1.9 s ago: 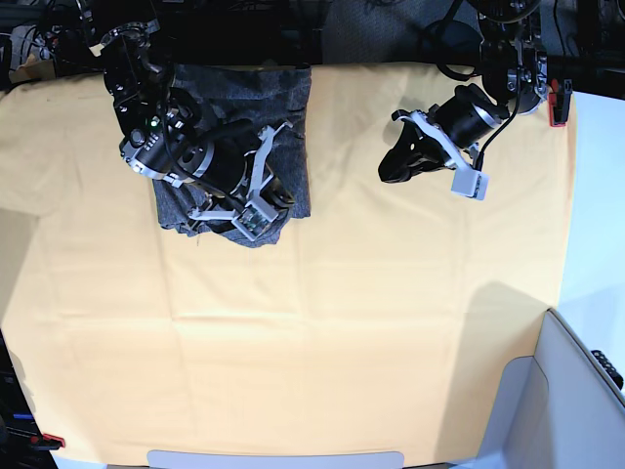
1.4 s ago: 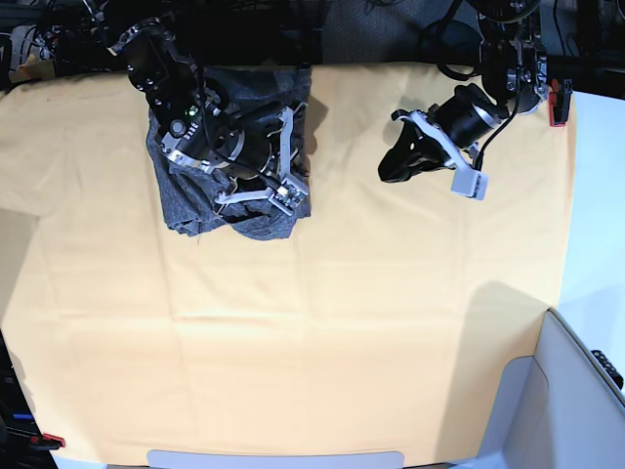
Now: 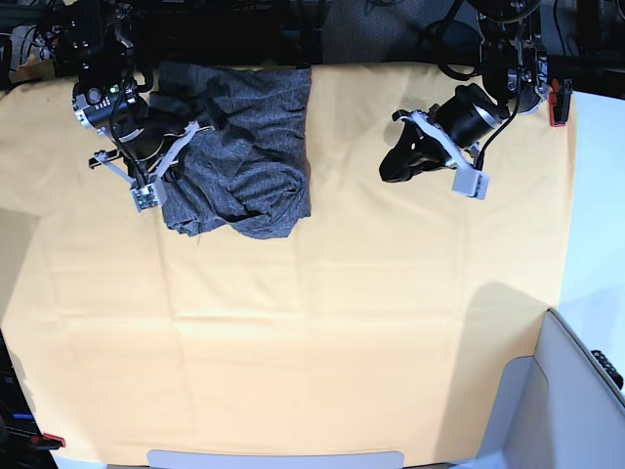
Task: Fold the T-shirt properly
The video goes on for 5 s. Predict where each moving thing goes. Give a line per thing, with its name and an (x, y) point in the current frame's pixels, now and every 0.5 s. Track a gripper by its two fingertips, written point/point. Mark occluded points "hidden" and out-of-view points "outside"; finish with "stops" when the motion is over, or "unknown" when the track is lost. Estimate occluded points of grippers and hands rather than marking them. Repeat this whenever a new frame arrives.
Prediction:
robot's left gripper: (383, 175)/(382, 174) (382, 174)/(381, 174) (383, 175)/(382, 174) (384, 170)/(383, 169) (384, 170)/(383, 169) (384, 170)/(383, 169) (385, 169)/(384, 169) (385, 168)/(384, 168) (385, 168)/(384, 168) (391, 168)/(389, 168) (394, 169)/(386, 166)
robot's right gripper: (181, 167)/(180, 167) (234, 138)/(233, 138) (319, 100)/(318, 101) (272, 195)/(271, 195) (222, 215)/(222, 215) (302, 191)/(302, 191) (237, 219)/(236, 219) (252, 195)/(251, 195) (319, 176)/(318, 176) (268, 233)/(248, 234) (150, 242)/(133, 237)

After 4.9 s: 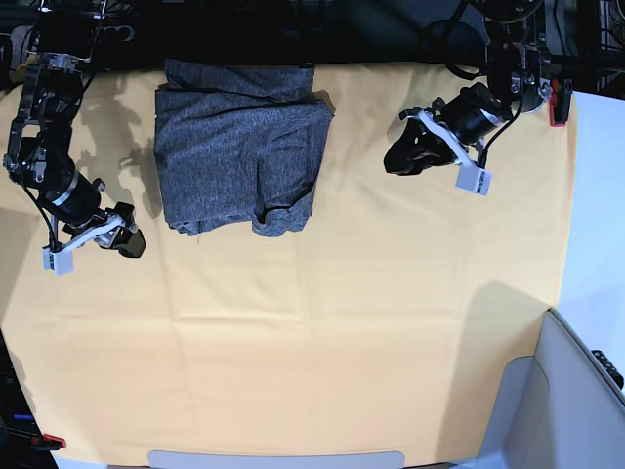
dark grey T-shirt: (239, 148) (239, 148) (241, 147) (242, 146) (244, 145) (242, 145) (239, 144) (237, 143) (241, 147) (254, 161) (269, 169)
robot's left gripper: (395, 169)/(387, 166) (395, 168)/(386, 165) (395, 168)/(387, 165) (391, 155)/(383, 152) (380, 126)/(366, 120) (316, 107)/(303, 100) (297, 97)/(284, 89) (295, 99)/(284, 92) (302, 109)/(300, 107) (318, 168)/(316, 167) (334, 211)/(331, 210)
robot's right gripper: (149, 249)/(132, 243) (175, 220)/(159, 218) (193, 222)/(179, 219) (206, 219)/(193, 214) (213, 217)/(201, 213) (213, 217)/(201, 213) (213, 217)/(201, 213) (210, 215)/(202, 212) (199, 212)/(196, 211) (190, 200)/(187, 201) (198, 168)/(194, 169)

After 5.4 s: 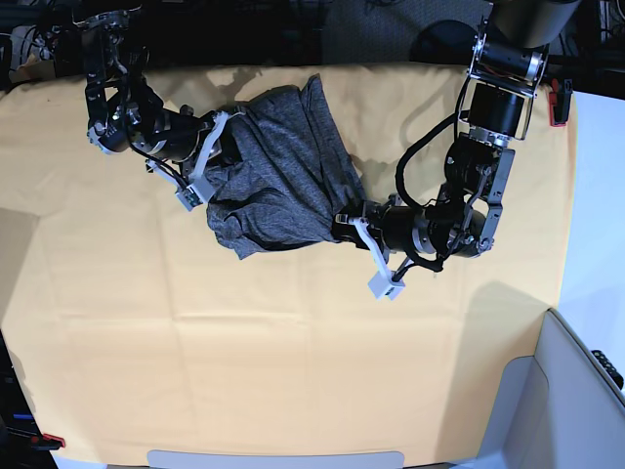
dark grey T-shirt: (280, 176) (278, 169) (271, 167) (266, 166) (262, 167) (262, 167) (261, 167) (262, 167) (262, 167) (263, 167) (269, 167)
robot's left gripper: (334, 228)/(332, 227) (327, 223)/(325, 223) (316, 225)/(313, 225) (316, 224)/(314, 224) (316, 225)/(314, 225) (317, 225)/(315, 225) (320, 236)/(303, 231) (366, 257)/(354, 255) (378, 154)/(378, 154) (392, 141)/(392, 140) (393, 141)/(393, 141)
robot's right gripper: (246, 144)/(243, 146) (237, 128)/(234, 131) (220, 118)/(217, 121) (221, 119)/(207, 128) (166, 139)/(141, 151) (163, 154)/(139, 163) (166, 183)/(142, 191) (135, 179)/(111, 187) (115, 174)/(114, 175) (160, 157)/(160, 157) (181, 131)/(180, 131)

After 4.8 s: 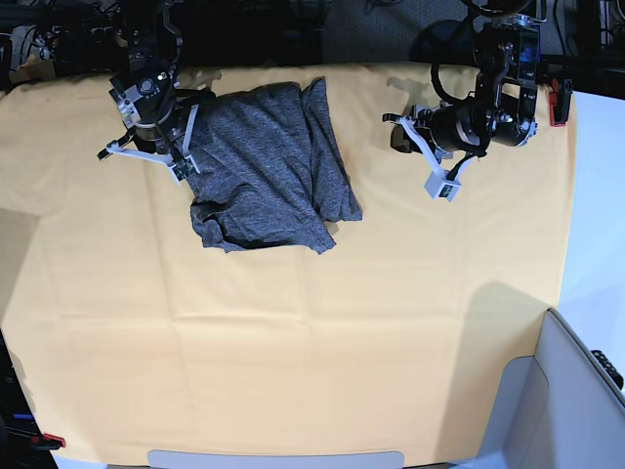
dark grey T-shirt: (264, 167) (277, 167) (277, 163) stops
robot's right gripper: (165, 138)/(165, 138) (210, 121)/(210, 122) (227, 102)/(227, 103) (202, 108)/(202, 109) (172, 135)/(172, 135) (196, 173)/(195, 174) (211, 190)/(210, 191) (236, 217)/(236, 218) (218, 179)/(217, 180) (217, 170)/(217, 171) (217, 212)/(217, 213)

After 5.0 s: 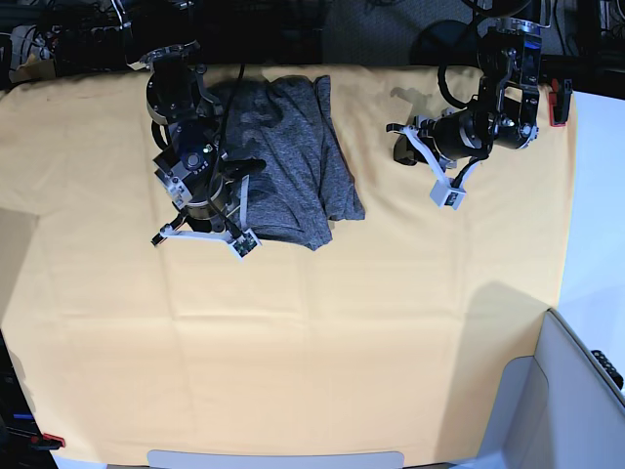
robot's left gripper: (397, 150)/(396, 149) (434, 171)/(434, 171) (491, 163)/(491, 163) (544, 100)/(544, 100) (533, 63)/(533, 64) (490, 23)/(490, 24) (492, 28)/(492, 28) (489, 34)/(489, 34) (451, 12)/(451, 12) (414, 13)/(413, 14) (383, 5)/(383, 5)
robot's right gripper: (217, 212)/(217, 213) (201, 240)/(200, 240) (155, 206)/(155, 206) (153, 105)/(152, 105) (163, 78)/(162, 78) (170, 97)/(170, 97) (193, 12)/(193, 12) outside outside outside (228, 7)/(228, 7)

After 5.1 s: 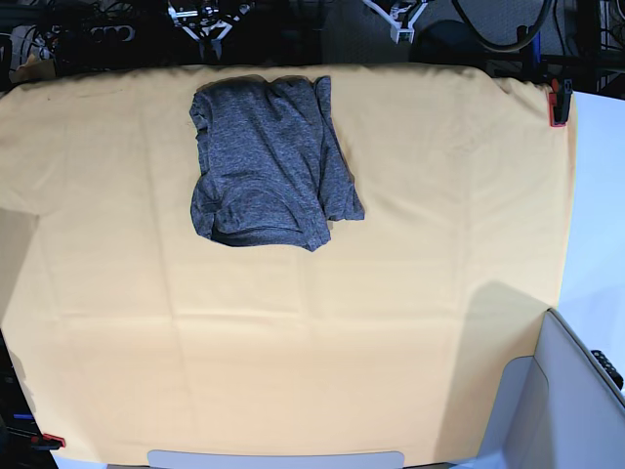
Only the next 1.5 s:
robot's left gripper: (381, 7)/(380, 7) (394, 2)/(394, 2) (392, 3)/(392, 3) (376, 4)/(375, 4)
robot's right gripper: (230, 13)/(230, 13) (259, 18)/(258, 18) stops

